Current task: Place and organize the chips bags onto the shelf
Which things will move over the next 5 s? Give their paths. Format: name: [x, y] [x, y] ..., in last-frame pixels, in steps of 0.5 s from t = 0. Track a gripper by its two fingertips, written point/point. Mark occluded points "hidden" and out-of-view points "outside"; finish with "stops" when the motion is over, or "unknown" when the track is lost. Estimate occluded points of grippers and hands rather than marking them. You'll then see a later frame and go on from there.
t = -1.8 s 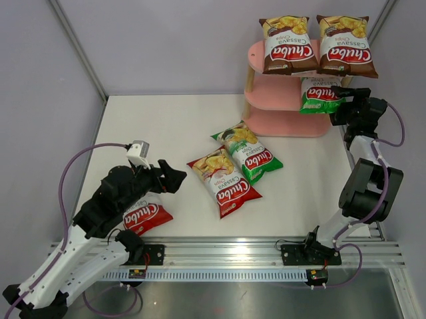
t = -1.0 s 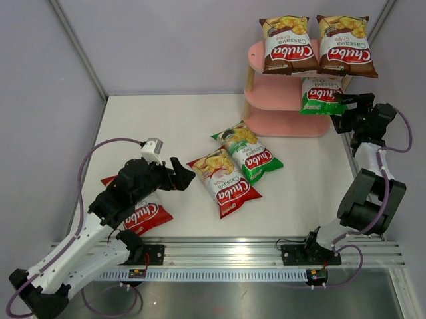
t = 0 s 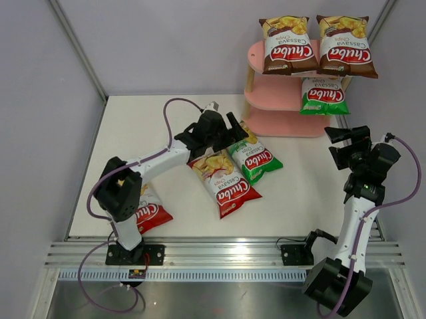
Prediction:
green Chuba chips bag: [248, 151] [247, 150] [247, 148] [246, 146] [244, 145] [239, 145] [238, 145] [237, 143] stops
robot's left gripper: [230, 143]/[247, 135] [229, 154]/[246, 144] [226, 158]/[243, 148] [230, 154]/[244, 145] [233, 150]/[238, 145] [229, 145]/[229, 145] [230, 144]/[230, 144] [230, 142]/[230, 142] [233, 138]/[233, 138] [235, 142]/[235, 142] [238, 142]/[238, 142]
robot's right gripper: [327, 128]/[331, 147] [325, 128]/[327, 146] [324, 128]/[326, 145] [323, 129]/[323, 146] [322, 130]/[322, 147] [295, 139]/[299, 153] [292, 145]/[296, 159] [273, 158]/[275, 172] [275, 152]/[272, 168] [272, 142]/[267, 159] [262, 141]/[259, 159]

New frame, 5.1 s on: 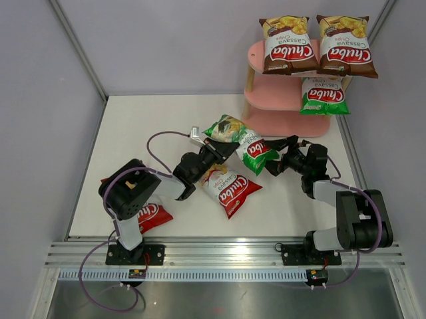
green Chuba chips bag: [241, 142] [243, 138] [248, 133] [259, 122] [271, 109] [279, 102] [284, 98] [290, 94] [292, 91] [288, 89] [280, 85]
robot's left gripper: [238, 143]/[238, 143] [238, 149]/[241, 148] [216, 154]/[225, 150] [183, 161]/[201, 155] [162, 167]/[184, 165] [150, 174]/[173, 175] [143, 177]/[166, 179] [140, 177]/[164, 178] [138, 177]/[162, 178] [133, 178]/[157, 179] [126, 180]/[149, 181]
robot's right gripper: [262, 142]/[259, 159] [262, 146]/[262, 150] [266, 141]/[266, 145] [276, 131]/[277, 134] [286, 116]/[287, 120] [293, 110]/[293, 113] [298, 103]/[299, 107] [304, 100]/[304, 103] [307, 99]/[307, 102] [302, 98]/[302, 101] [289, 95]/[289, 98]

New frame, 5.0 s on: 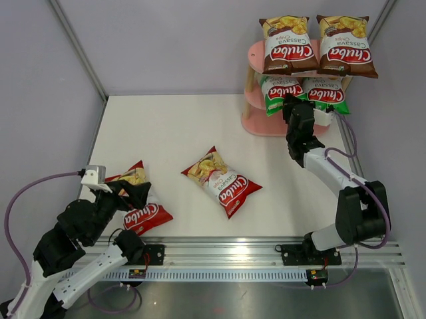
green Chuba chips bag: [280, 85] [283, 80] stops
robot's left gripper: [125, 180]/[149, 182] [123, 181]/[146, 182] [122, 181]/[145, 182] [121, 181]/[145, 181] [121, 181]/[145, 181] [130, 179]/[155, 178] [158, 185]/[179, 179] [177, 194]/[193, 184] [196, 191]/[208, 180] [209, 185]/[217, 174] [216, 176]/[219, 172]
robot's right gripper: [289, 95]/[289, 98] [288, 90]/[288, 93] [284, 87]/[284, 99] [289, 91]/[288, 105] [285, 94]/[284, 107] [296, 87]/[295, 104] [292, 114]/[300, 129] [302, 146]/[318, 158] [280, 166]/[294, 173] [279, 167]/[293, 172] [277, 170]/[290, 176]

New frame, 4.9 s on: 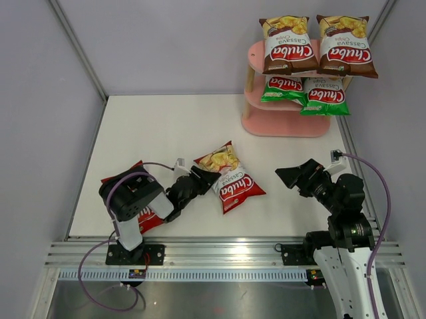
red Chuba chips bag: [228, 176] [222, 175] [220, 166] [230, 156] [236, 156] [240, 157] [257, 152] [279, 140] [297, 131] [306, 124] [311, 119]
robot's left gripper: [215, 177]/[219, 173] [214, 172]/[215, 171] [210, 164]/[211, 162] [220, 154]/[221, 152] [228, 155]/[229, 153] [227, 161]/[229, 152] [199, 170]/[209, 161] [176, 169]/[193, 165] [168, 171]/[188, 172] [156, 174]/[178, 178] [154, 176]/[176, 180]
robot's right gripper: [277, 170]/[290, 176] [267, 181]/[274, 192] [266, 179]/[266, 191] [252, 175]/[255, 182] [249, 169]/[254, 171] [250, 170]/[252, 171] [264, 161]/[266, 163] [286, 148]/[287, 151] [304, 138]/[304, 142] [311, 129]/[311, 134] [315, 128]/[315, 133]

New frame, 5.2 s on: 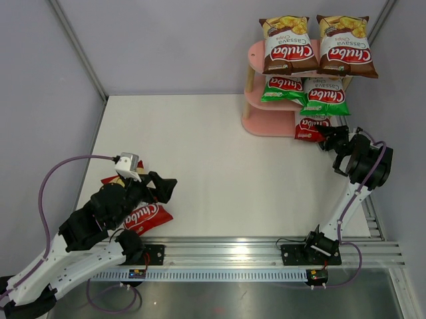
red Chuba chips bag: [136, 199] [136, 199] [136, 199] [138, 198] [145, 193] [171, 191] [184, 193] [185, 193] [186, 193] [185, 192] [179, 181]
robot's left gripper: [153, 175]/[175, 179] [149, 176]/[172, 179] [134, 173]/[160, 169] [112, 199]/[127, 180] [132, 198]/[144, 180] [165, 192]/[175, 174] [165, 161]/[182, 150] [169, 172]/[182, 163] [181, 170]/[188, 164] [187, 169]/[187, 168] [167, 157]/[167, 157]
robot's right gripper: [316, 126]/[315, 133] [318, 123]/[316, 138] [318, 133]/[318, 149] [303, 142]/[308, 156] [290, 140]/[295, 152] [289, 141]/[295, 152] [289, 142]/[295, 153] [282, 144]/[286, 150] [276, 147]/[280, 152] [269, 150]/[274, 155] [233, 180]/[241, 185]

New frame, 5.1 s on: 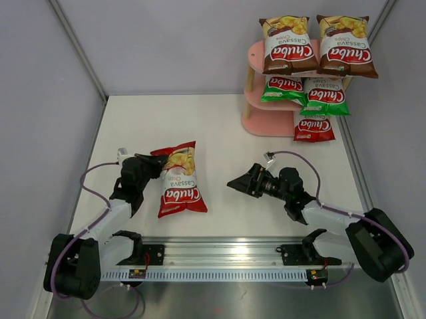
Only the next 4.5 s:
red Chuba chips bag: [178, 179] [185, 164] [191, 156] [194, 152] [198, 149] [207, 148] [224, 153] [248, 149] [265, 140] [268, 142]
robot's left gripper: [166, 155]/[166, 155] [166, 140]/[166, 140] [177, 130]/[177, 130] [174, 130]/[174, 130] [174, 139]/[174, 139] [176, 153]/[176, 139] [167, 166]/[175, 151] [159, 160]/[178, 153] [147, 168]/[171, 169] [139, 175]/[164, 177]
robot's right gripper: [228, 183]/[236, 187] [210, 191]/[215, 191] [202, 189]/[207, 185] [202, 179]/[206, 171] [215, 162]/[217, 157] [221, 154]/[222, 153] [238, 158]/[239, 160] [267, 148]/[268, 151] [277, 146]/[278, 150] [287, 139]/[287, 144]

